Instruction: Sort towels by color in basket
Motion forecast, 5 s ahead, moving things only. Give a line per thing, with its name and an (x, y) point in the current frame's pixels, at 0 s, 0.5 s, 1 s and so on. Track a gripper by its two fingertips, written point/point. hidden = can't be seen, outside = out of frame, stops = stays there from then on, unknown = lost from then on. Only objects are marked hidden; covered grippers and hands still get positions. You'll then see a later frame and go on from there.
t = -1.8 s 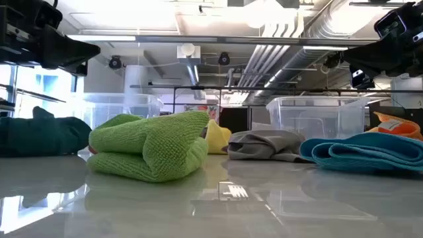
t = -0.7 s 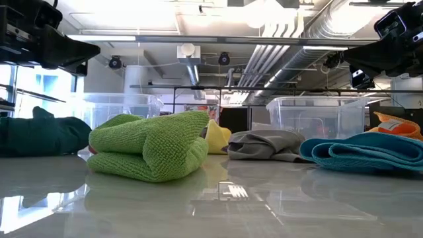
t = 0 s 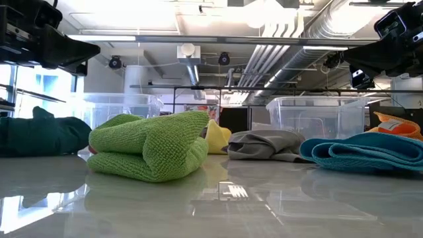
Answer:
red towel: (120, 142) (120, 142) (120, 142) (120, 142) (120, 142) hidden hidden (132, 60) (119, 92) (114, 119) (115, 129)
robot's left gripper: (99, 50)/(99, 50) (102, 12)/(102, 12) (139, 77)/(139, 77) (144, 108)/(145, 107) (136, 144)/(138, 148) (137, 151)/(138, 152) (158, 72)/(158, 72) (137, 51)/(137, 51) (120, 85)/(120, 85) (116, 96)/(121, 98) (117, 91)/(124, 95)

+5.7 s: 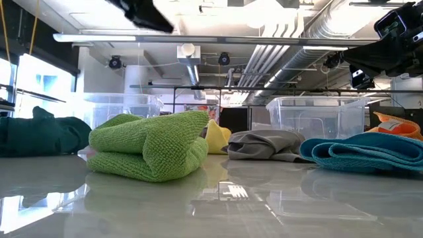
light green towel: (149, 147) (149, 147) (149, 147) (148, 146) (148, 146) (143, 112) (137, 70) (131, 65) (129, 81) (127, 87) (125, 91)
robot's left gripper: (174, 32)/(174, 29) (194, 37)/(189, 30) (180, 113)/(166, 106) (165, 171)/(140, 172) (152, 159)/(150, 159) (175, 37)/(175, 37) (139, 36)/(140, 37) (128, 64)/(129, 64) (129, 78)/(130, 78) (123, 86)/(127, 87) (123, 87)/(126, 88)

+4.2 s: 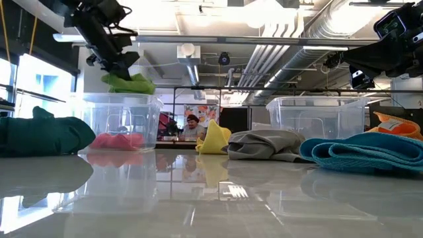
light green towel: (129, 85) (126, 89) (124, 92) (124, 92) (124, 92) (124, 96) (121, 114) (118, 129) stops
robot's left gripper: (127, 82)/(129, 83) (123, 87)/(126, 88) (123, 87)/(126, 88) (122, 87)/(126, 87) (122, 87)/(126, 87) (122, 87)/(126, 87) (120, 87)/(126, 89) (119, 87)/(126, 89) (130, 82)/(136, 83) (146, 74)/(152, 74) (160, 70)/(165, 68)

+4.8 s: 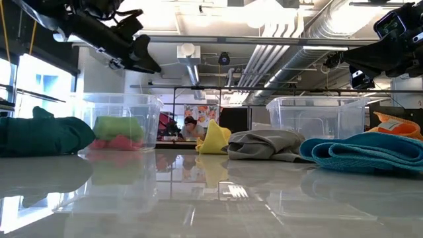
robot's left gripper: (156, 72)/(161, 71) (165, 61)/(169, 58) (168, 52)/(170, 47) (168, 46)/(169, 41) (168, 47)/(169, 41) (168, 47)/(169, 41) (168, 45)/(168, 39) (167, 42)/(167, 35) (167, 43)/(168, 36) (170, 54)/(170, 48) (171, 59)/(171, 53)
robot's right gripper: (342, 59)/(342, 59) (341, 57)/(341, 58) (341, 31)/(341, 31) (338, 31)/(336, 34) (336, 30)/(325, 45) (318, 52)/(312, 64) (320, 69)/(317, 79) (321, 52)/(315, 64) (331, 48)/(324, 60) (342, 75)/(331, 85) (303, 104)/(295, 107)

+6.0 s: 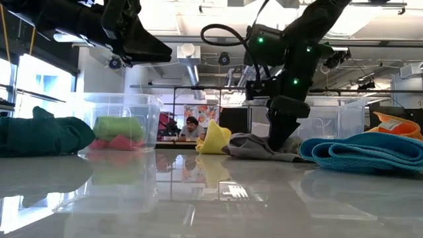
gray towel: (265, 147) (280, 115) (295, 83) (309, 77) (315, 135) stops
robot's left gripper: (171, 58)/(171, 52) (171, 58)/(171, 52) (172, 56)/(172, 49) (172, 56)/(172, 50) (172, 56)/(172, 50) (172, 56)/(172, 50) (171, 57)/(172, 53) (195, 78)/(199, 77) (217, 116)/(222, 118) (213, 145)/(220, 150) (213, 156)/(216, 157)
robot's right gripper: (276, 155)/(275, 154) (295, 89)/(295, 89) (304, 39)/(305, 39) (308, 61)/(310, 61) (310, 66)/(317, 64) (297, 48)/(300, 50) (290, 38)/(287, 46) (285, 54)/(283, 63) (281, 63)/(280, 71) stops

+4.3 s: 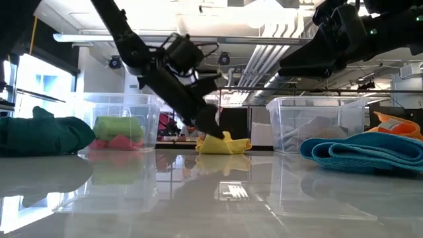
yellow towel: (223, 143) (223, 144) (224, 144) (217, 106) (158, 62) (144, 92) (130, 121) stops
robot's left gripper: (215, 134)/(222, 138) (214, 153)/(219, 155) (214, 156)/(215, 156) (209, 93)/(209, 93) (152, 54)/(152, 54) (126, 82)/(129, 84) (126, 81)/(135, 86) (145, 73)/(154, 75) (175, 55)/(182, 53) (216, 74)/(221, 69) (223, 92)/(227, 88)

